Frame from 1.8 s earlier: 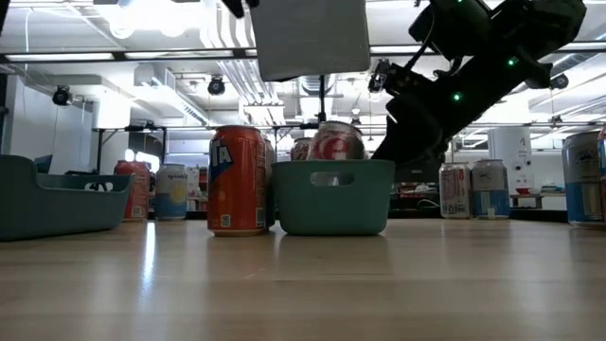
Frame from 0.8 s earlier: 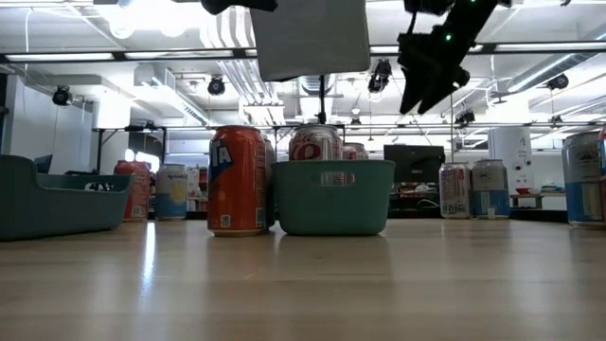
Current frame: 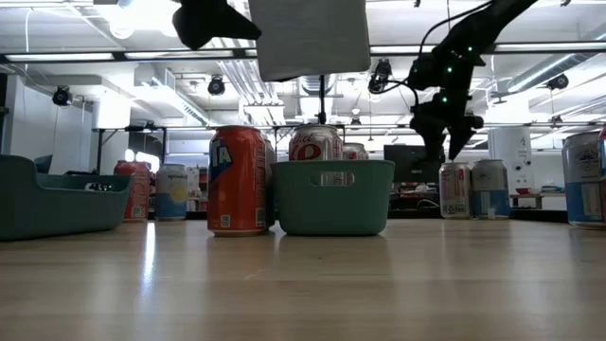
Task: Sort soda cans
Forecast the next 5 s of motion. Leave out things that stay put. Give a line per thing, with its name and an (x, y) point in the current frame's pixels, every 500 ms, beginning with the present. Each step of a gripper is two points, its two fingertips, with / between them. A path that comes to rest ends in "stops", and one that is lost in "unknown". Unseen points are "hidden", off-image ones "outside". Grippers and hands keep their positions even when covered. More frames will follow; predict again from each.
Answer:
silver Diet Coke can: (455, 190) (455, 190) (455, 190) (437, 158) (418, 126) (409, 107) (377, 135) (369, 152) (361, 170) (359, 175) (358, 180)
left gripper: (261, 34)/(254, 0) (276, 8)/(265, 0) (278, 0)/(265, 0) (274, 17)/(265, 0) (269, 34)/(265, 0) (250, 67)/(255, 12) (234, 90)/(241, 48) (235, 90)/(241, 47) (237, 89)/(242, 46) (236, 87)/(240, 42) (236, 84)/(239, 38)
right gripper: (434, 161)/(451, 160) (437, 173)/(466, 170) (440, 188)/(470, 183) (423, 153)/(453, 148) (406, 118)/(436, 113) (399, 92)/(434, 86) (365, 117)/(393, 114) (356, 139)/(382, 135) (347, 162)/(371, 155) (346, 149)/(366, 145) (344, 136)/(361, 135)

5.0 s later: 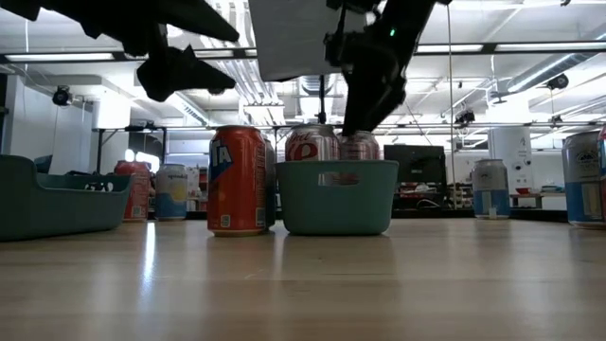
green plastic basket: (337, 197) (337, 197) (337, 197) (337, 197) (334, 197) (333, 197) (333, 197) (333, 197) (333, 197) (338, 197) (361, 197)
silver Diet Coke can: (312, 177) (312, 177) (312, 177) (312, 177) (307, 177) (306, 177) (308, 177) (309, 177) (309, 177) (313, 177) (335, 177)
silver Diet Coke can: (358, 180) (358, 180) (358, 180) (358, 180) (356, 180) (355, 180) (355, 180) (355, 180) (355, 180) (359, 180) (378, 180)
left gripper: (236, 84)/(239, 38) (235, 61)/(245, 17) (226, 62)/(235, 20) (229, 77)/(240, 45) (230, 79)/(241, 49) (230, 79)/(240, 50) (230, 72)/(233, 36) (225, 71)/(220, 28) (225, 74)/(220, 32) (230, 72)/(228, 34) (235, 61)/(232, 22)
right gripper: (344, 136)/(361, 135) (340, 82)/(369, 100) (312, 138)/(349, 152) (308, 157)/(321, 162) (317, 178)/(324, 178) (319, 180)/(327, 181) (340, 145)/(348, 146) (369, 113)/(375, 115) (376, 133)/(373, 131) (374, 171)/(363, 163) (395, 183)/(386, 176)

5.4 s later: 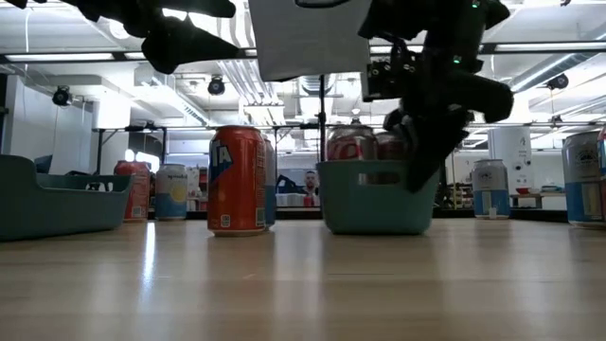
green plastic basket: (379, 197) (447, 188) (460, 195) (468, 195) (476, 195) (482, 195) stops
silver Diet Coke can: (352, 177) (427, 169) (446, 175) (452, 175) (457, 175) stops
silver Diet Coke can: (393, 180) (463, 173) (485, 178) (492, 177) (498, 177) (504, 176) stops
silver Diet Coke can: hidden (409, 178) (417, 181) (422, 180) (427, 180) stops
orange Fanta can: (237, 180) (237, 180) (237, 180) (237, 180) (237, 180) (237, 180) (237, 180) (237, 180) (237, 180) (240, 181) (250, 183)
left gripper: (240, 52)/(235, 11) (241, 54)/(238, 14) (241, 57)/(241, 18) (242, 57)/(243, 20) (242, 58)/(245, 23) (237, 65)/(241, 30) (210, 100)/(217, 57) (183, 135)/(193, 84) (205, 195)/(222, 179) (223, 204)/(232, 206) (240, 201)/(249, 205)
right gripper: (412, 192)/(404, 186) (506, 181)/(493, 176) (526, 194)/(513, 188) (490, 153)/(484, 145) (453, 112)/(455, 102) (412, 83)/(421, 74) (357, 106)/(368, 102) (301, 129)/(314, 131) (329, 98)/(339, 110) (340, 112)/(350, 123) (350, 117)/(358, 127)

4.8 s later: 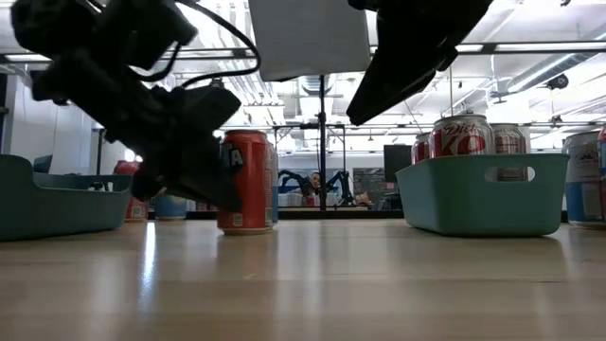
gray-blue plastic basket: (49, 198) (49, 198) (49, 198) (49, 198) (49, 198) (49, 198) (49, 198) (176, 188) (306, 185) (300, 195) (299, 197)
orange Fanta can: (244, 182) (258, 186) stops
left gripper: (233, 203)/(241, 207) (251, 198)/(259, 201) (267, 199)/(276, 201) (267, 207)/(276, 210) (187, 173)/(196, 173) (106, 184)/(117, 183) (95, 205)/(99, 211) (218, 186)/(224, 191) (359, 183)/(365, 185) (347, 187)/(364, 186) (320, 88)/(337, 74)
right gripper: (347, 115)/(356, 125) (354, 121)/(362, 130) (353, 120)/(361, 129) (353, 121)/(361, 130) (348, 124)/(354, 131) (379, 134)/(372, 131) (408, 96)/(401, 92) (471, 27)/(464, 21) (541, 52)/(534, 47) (593, 58)/(585, 51) (571, 46)/(564, 39)

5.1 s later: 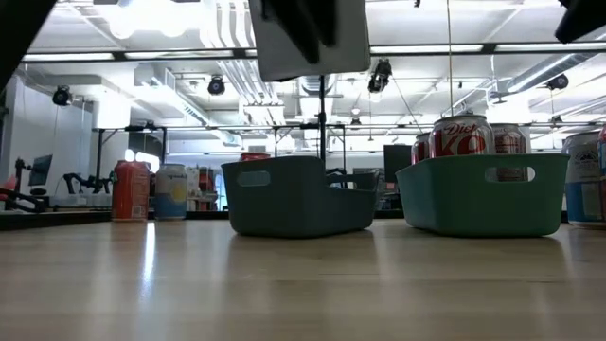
left gripper: (313, 63)/(330, 45) (294, 89)/(300, 90) (245, 147)/(260, 147) (270, 192)/(279, 185) (309, 193)/(309, 186) (339, 189)/(334, 184) (339, 189)/(334, 185) (344, 189)/(338, 184) (342, 188)/(335, 182) (357, 145)/(346, 145) (408, 43)/(389, 58)
right gripper: (563, 43)/(556, 36) (553, 30)/(545, 23) (499, 51)/(492, 45) (455, 69)/(448, 63) (450, 74)/(443, 68) (456, 75)/(450, 69) (455, 74)/(448, 68) (453, 75)/(446, 69) (453, 70)/(446, 65) (488, 64)/(481, 59) (570, 68)/(564, 63)

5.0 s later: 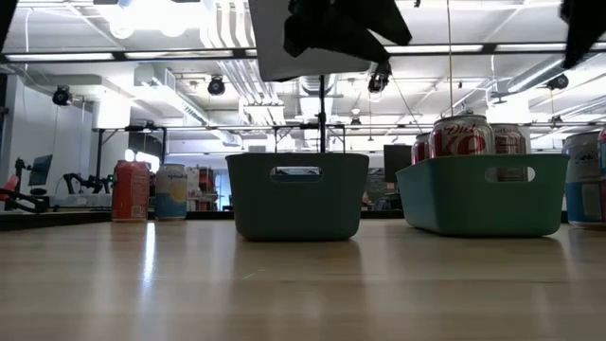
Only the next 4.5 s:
orange Fanta can: (604, 177) (604, 177) (604, 177) (604, 177) (604, 173) (588, 140) (522, 57) (453, 93) (384, 129) (315, 165)
left gripper: (408, 43)/(389, 58) (384, 8)/(365, 13) (387, 14)/(367, 19) (388, 20)/(369, 24) (387, 20)/(369, 24) (384, 23)/(366, 27) (381, 22)/(364, 27) (332, 43)/(318, 51) (283, 64)/(271, 76) (234, 85)/(225, 101)
right gripper: (570, 68)/(564, 63) (604, 99)/(604, 83) (604, 143)/(601, 131) (604, 177)/(598, 170) (604, 171)/(597, 165) (596, 127)/(579, 123) (546, 42)/(503, 40) (467, 81)/(447, 77) (387, 119)/(391, 114) (308, 158)/(335, 151)

